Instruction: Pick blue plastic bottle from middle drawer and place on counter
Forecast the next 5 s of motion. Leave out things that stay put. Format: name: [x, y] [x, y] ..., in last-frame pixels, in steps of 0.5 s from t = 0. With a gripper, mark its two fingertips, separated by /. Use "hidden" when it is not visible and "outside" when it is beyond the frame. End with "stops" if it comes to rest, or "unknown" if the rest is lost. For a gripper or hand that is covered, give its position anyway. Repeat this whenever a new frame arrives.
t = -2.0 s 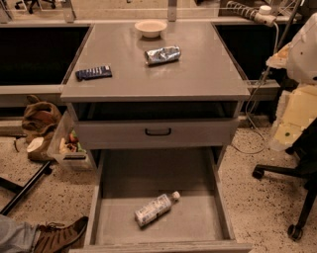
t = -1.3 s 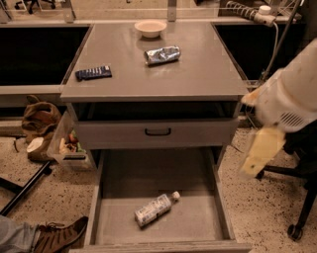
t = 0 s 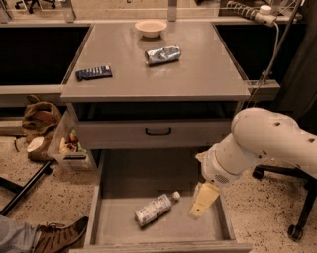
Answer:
clear plastic bottle with blue label: [156, 210] [156, 210] [156, 210] [156, 210] [156, 210] [156, 210] [156, 210] [156, 210] [157, 208] [158, 206] [160, 201]
robot gripper: [192, 217]/[196, 156] [171, 218]/[181, 164] [157, 213]/[173, 163] [151, 209]/[171, 160] [151, 212]/[167, 165] [151, 215]/[161, 171] [152, 218]/[158, 175] [150, 220]/[156, 177] [148, 219]/[153, 180] [147, 216]/[152, 183] [148, 209]/[152, 184]

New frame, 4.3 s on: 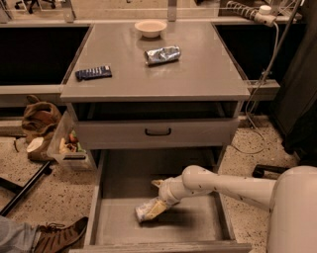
clear plastic bottle with blue label: [157, 207] [159, 203] [162, 199] [163, 182] [164, 165] [165, 153] [167, 145] [168, 114] [167, 91] [163, 74] [159, 56]
robot gripper: [146, 218]/[152, 182] [148, 211]/[152, 184] [149, 204]/[153, 185] [149, 186]/[152, 168] [149, 169]/[152, 150] [148, 157]/[151, 137] [149, 149]/[153, 129] [148, 119]/[151, 96] [143, 98]/[148, 72] [141, 81]/[143, 55] [139, 64]/[139, 38]

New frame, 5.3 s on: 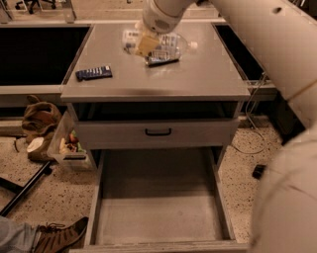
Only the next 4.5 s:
clear plastic bottle with blue label: [157, 45] [154, 47] [152, 49] [153, 57] [154, 66] [155, 69] [157, 72] [156, 73] stops
robot gripper: [138, 53]/[136, 27] [136, 53]/[136, 27] [134, 52]/[135, 26] [136, 59]/[138, 37] [137, 66]/[140, 48] [138, 70]/[141, 53] [139, 75]/[142, 58] [140, 79]/[145, 54] [141, 83]/[148, 50] [142, 85]/[150, 48]

